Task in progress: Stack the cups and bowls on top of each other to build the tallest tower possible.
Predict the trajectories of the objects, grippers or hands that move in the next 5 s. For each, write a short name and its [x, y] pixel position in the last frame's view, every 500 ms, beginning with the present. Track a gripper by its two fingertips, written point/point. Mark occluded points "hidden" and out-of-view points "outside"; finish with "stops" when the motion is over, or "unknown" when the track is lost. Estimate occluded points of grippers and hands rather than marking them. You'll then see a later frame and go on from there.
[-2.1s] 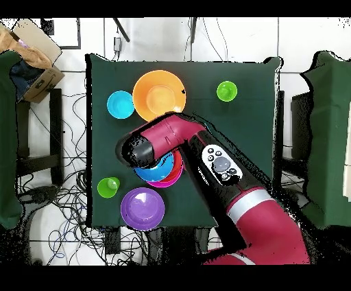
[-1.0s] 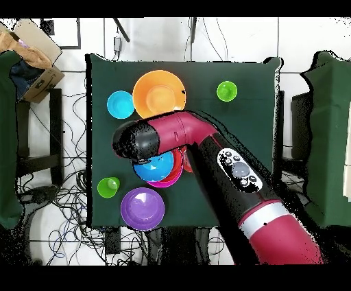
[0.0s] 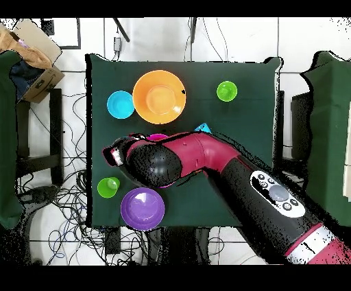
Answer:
gripper: [112, 146]/[124, 139] [116, 150]/[127, 142] [119, 154]/[130, 146] [119, 146]/[129, 137] [119, 148]/[129, 138] [104, 167]/[107, 156] [106, 164]/[110, 154] [123, 158]/[127, 149] [125, 159]/[129, 149] [120, 161]/[124, 152] [126, 165]/[130, 156]

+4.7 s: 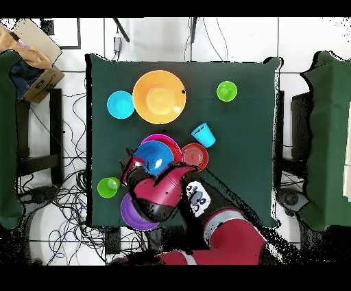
gripper: [121, 161]/[125, 152] [126, 166]/[129, 157] [131, 158]/[136, 150] [131, 161]/[135, 152] [131, 163]/[134, 154] [131, 151]/[136, 143] [118, 141]/[124, 133] [104, 139]/[110, 131] [120, 147]/[126, 139] [134, 156]/[139, 148] [140, 151]/[145, 144]

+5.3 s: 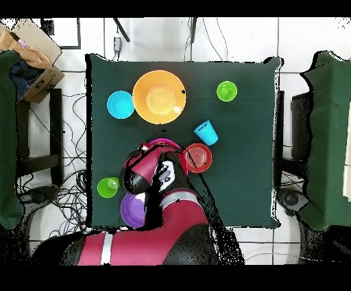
gripper: [141, 150]/[146, 143] [139, 145]/[144, 137] [133, 137]/[138, 129] [137, 129]/[142, 121] [146, 113]/[152, 107] [154, 113]/[160, 107] [152, 113]/[157, 106] [155, 109]/[159, 101] [158, 101]/[163, 93] [150, 95]/[156, 86] [139, 95]/[143, 87]

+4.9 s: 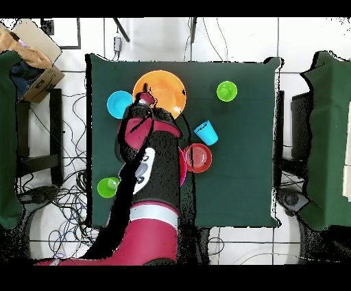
large orange bowl: [160, 97] [160, 97] [160, 97] [160, 97] [160, 97] [159, 98] [158, 99] [159, 101] [161, 107] [160, 110] [160, 110]
gripper: [142, 94]/[147, 86] [132, 97]/[136, 88] [141, 98]/[144, 90] [146, 97]/[150, 89] [149, 106]/[153, 98] [152, 115]/[155, 107] [155, 116]/[159, 109] [162, 121]/[171, 116] [143, 125]/[152, 120] [120, 122]/[129, 116] [109, 121]/[118, 114]

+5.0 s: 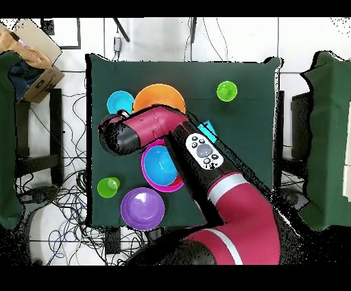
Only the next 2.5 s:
gripper: [109, 121]/[118, 114] [107, 120]/[114, 111] [110, 128]/[113, 119] [127, 120]/[132, 112] [147, 110]/[155, 103] [129, 110]/[137, 103]

